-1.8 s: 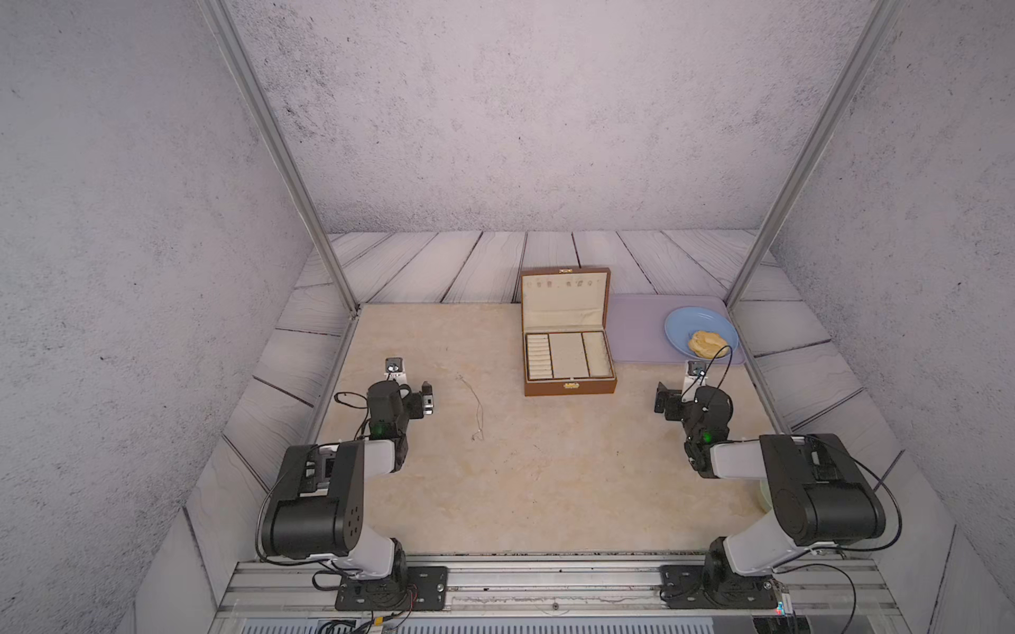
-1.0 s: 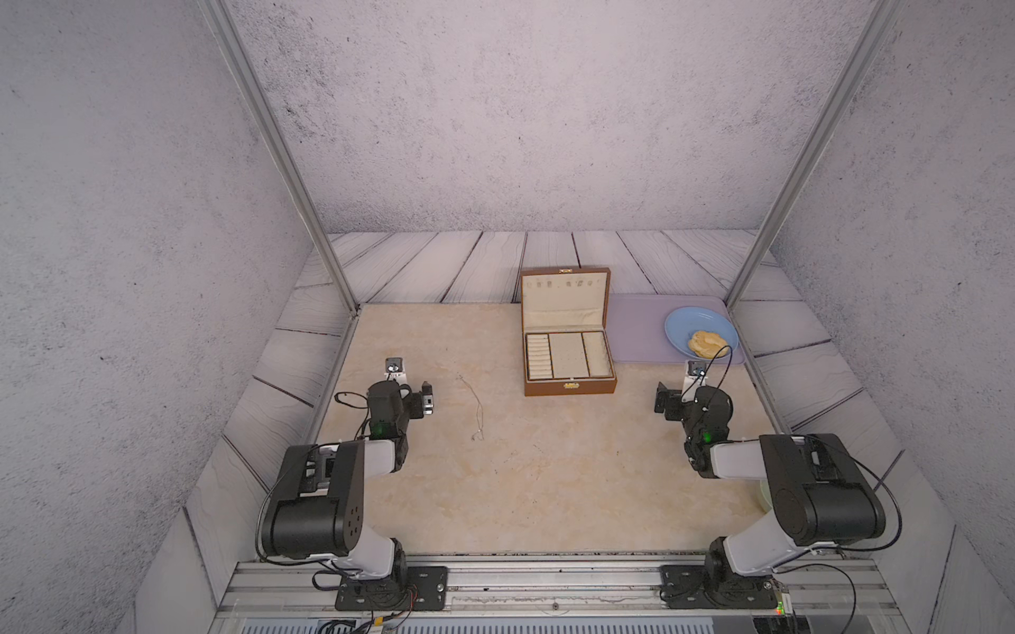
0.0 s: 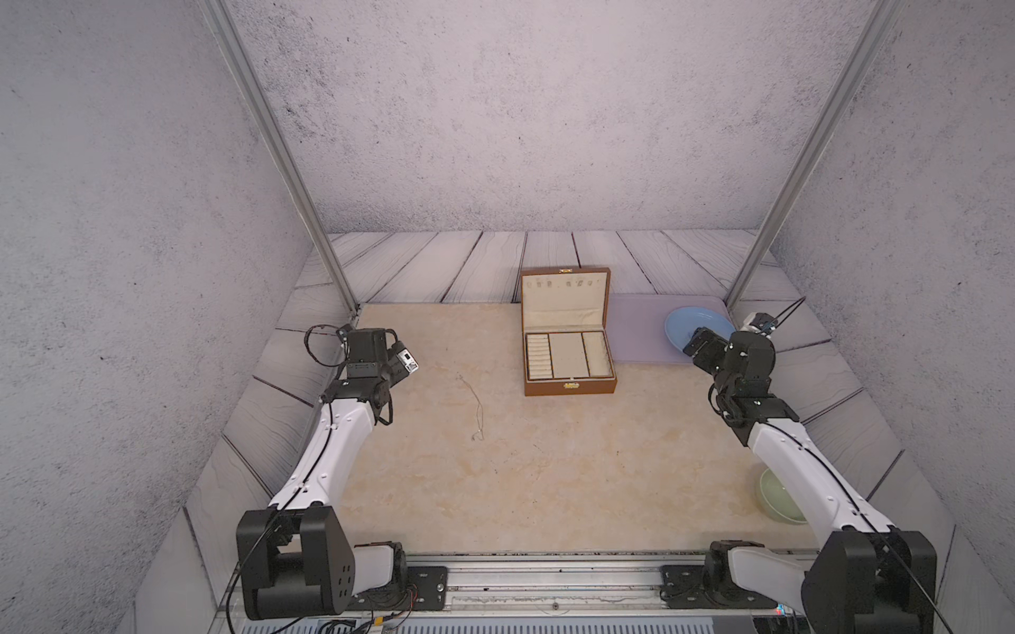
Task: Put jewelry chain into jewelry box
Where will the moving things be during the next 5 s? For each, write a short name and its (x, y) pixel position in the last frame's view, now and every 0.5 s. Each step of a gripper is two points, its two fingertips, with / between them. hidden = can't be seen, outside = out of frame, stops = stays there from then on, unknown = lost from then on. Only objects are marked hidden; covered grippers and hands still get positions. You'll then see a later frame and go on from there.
brown jewelry box: (568, 333) (568, 333) (569, 336) (573, 353) (577, 369) (573, 379) (568, 388) stops
robot's left gripper: (367, 379)/(403, 355) (407, 392)/(443, 373) (411, 396)/(448, 379) (412, 398)/(450, 382) (418, 398)/(455, 383) (423, 405)/(461, 391) (428, 414)/(466, 400) (460, 416)/(482, 411) (459, 388)/(476, 385) (451, 379)/(466, 375) (456, 379)/(463, 377)
robot's right gripper: (697, 331)/(735, 353) (623, 344)/(642, 351) (597, 357)/(612, 361) (604, 364)/(609, 364) (615, 402)/(619, 403) (607, 424)/(612, 425) (601, 402)/(619, 404) (601, 392)/(641, 394) (607, 390)/(649, 391) stops

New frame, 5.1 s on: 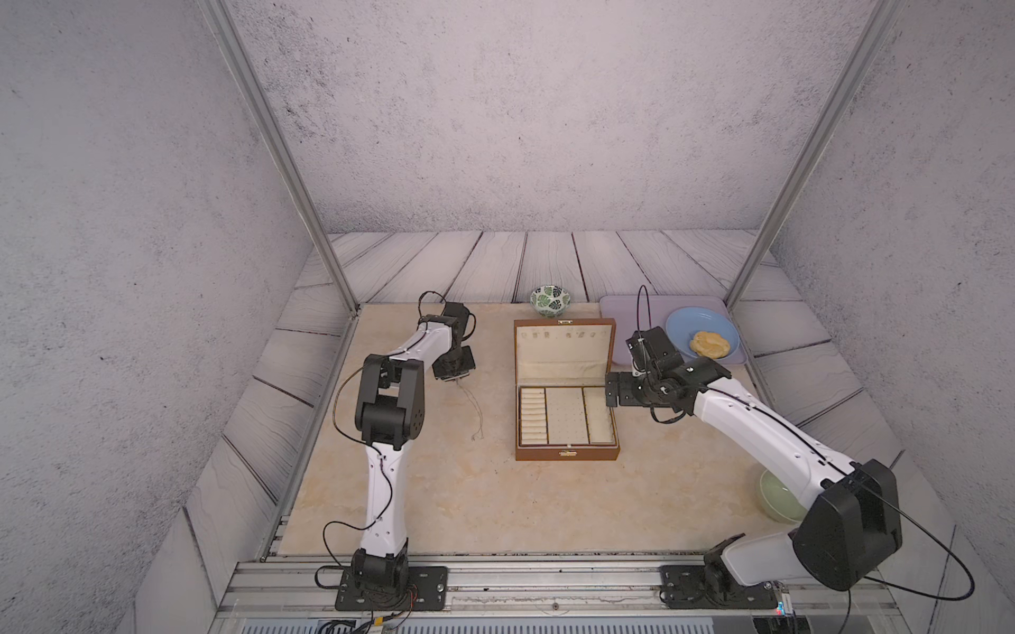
thin jewelry chain: (477, 407) (477, 407) (475, 405) (465, 392) (469, 376) (488, 366) (503, 363) stops
robot's left gripper: (456, 379)/(463, 377) (459, 377)/(459, 377) (456, 376)/(457, 376) (455, 357)/(456, 357) (464, 325)/(465, 324) (484, 312)/(485, 312) (501, 309)/(502, 309) stops
robot's right gripper: (607, 392)/(649, 392) (607, 393)/(649, 393) (607, 393)/(648, 393) (604, 391)/(645, 392) (591, 372)/(624, 371) (566, 363)/(584, 358) (530, 365)/(543, 354) (509, 357)/(519, 346) stops

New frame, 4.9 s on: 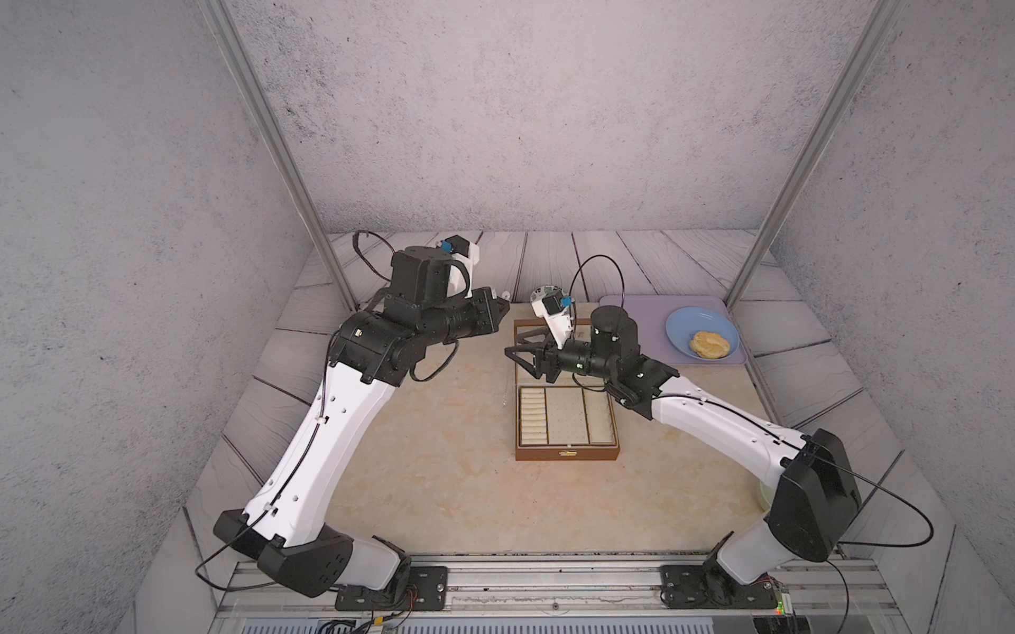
thin jewelry chain: (509, 363) (509, 363) (509, 363) (508, 362) (507, 361) (503, 360) (502, 359) (502, 359) (515, 366) (532, 372) (543, 369)
robot's left gripper: (507, 306)/(508, 306) (508, 306)/(509, 306) (508, 306)/(508, 306) (507, 304)/(508, 304) (506, 303)/(507, 303) (500, 299)/(501, 299) (499, 299)/(500, 299) (486, 311)/(487, 311) (485, 346)/(493, 341) (497, 354)/(506, 348) (508, 364)/(518, 359)
robot's right gripper: (504, 352)/(515, 340) (498, 343)/(508, 331) (494, 344)/(501, 335) (491, 345)/(496, 339) (492, 344)/(495, 340) (493, 350)/(496, 345) (496, 346)/(496, 346) (503, 351)/(504, 350) (526, 358)/(526, 358) (551, 371)/(552, 371) (561, 368)/(562, 368)

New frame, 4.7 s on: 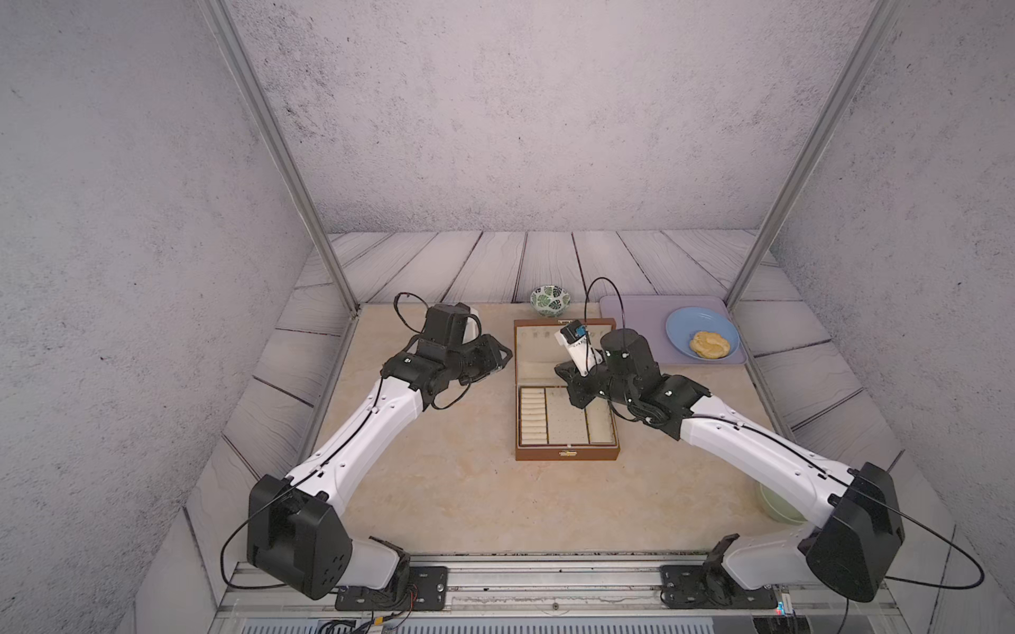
thin jewelry chain: (538, 372) (547, 367) (557, 362) (564, 358) stops
robot's left gripper: (501, 359)/(511, 353) (514, 368)/(524, 364) (526, 356)/(536, 351) (539, 347)/(547, 336) (546, 346)/(554, 332) (539, 346)/(545, 331) (540, 352)/(546, 337) (543, 343)/(549, 328) (543, 343)/(549, 328) (543, 347)/(548, 332) (543, 352)/(548, 338)
robot's right gripper: (556, 370)/(557, 369) (566, 364)/(567, 364) (573, 355)/(574, 354) (576, 349)/(577, 348) stops

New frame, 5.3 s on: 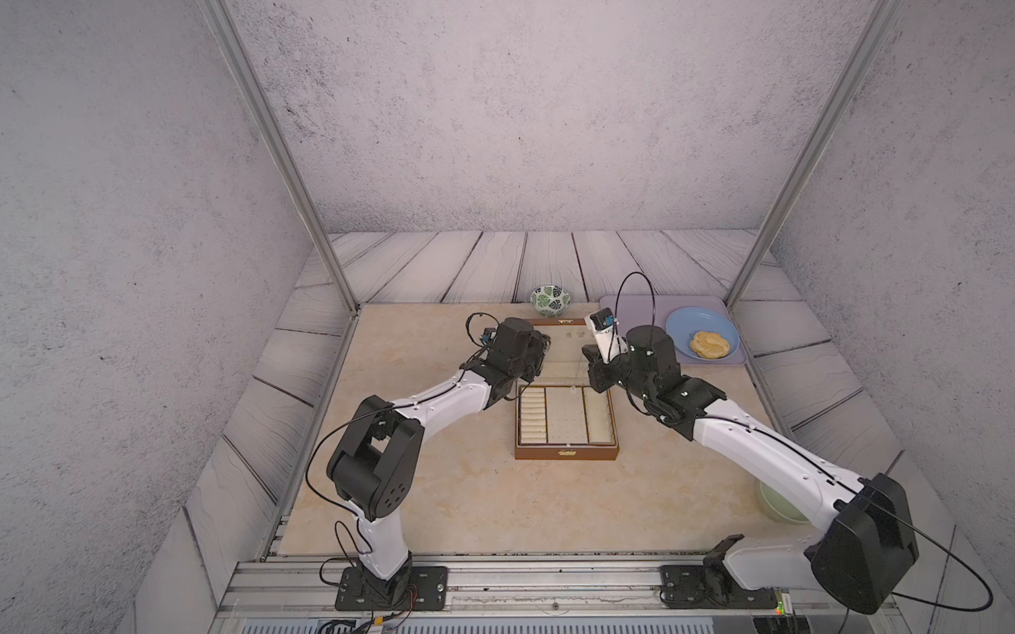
robot's left gripper: (543, 353)/(548, 338) (535, 344)/(546, 333) (542, 345)/(555, 344) (549, 353)/(560, 357) stops
robot's right gripper: (584, 350)/(585, 349) (575, 354)/(576, 353) (566, 344)/(567, 344) stops

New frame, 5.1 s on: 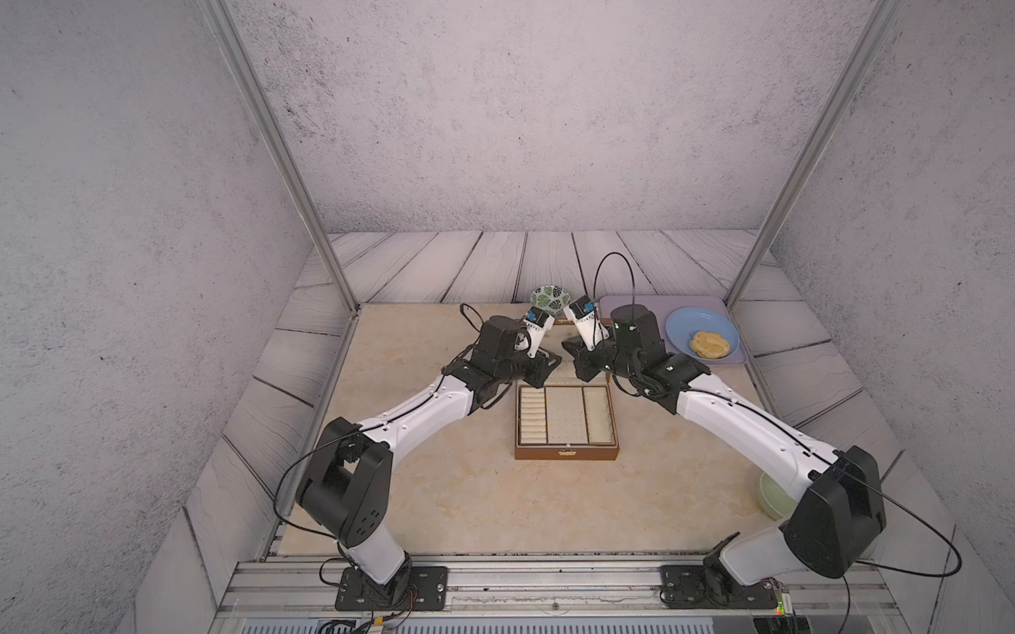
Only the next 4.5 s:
robot's left gripper: (554, 356)/(561, 359) (556, 355)/(563, 359) (561, 353)/(565, 355) (555, 352)/(556, 352) (537, 341)/(538, 341) (539, 341)/(540, 341) (540, 338)/(540, 338) (542, 344)/(543, 344) stops

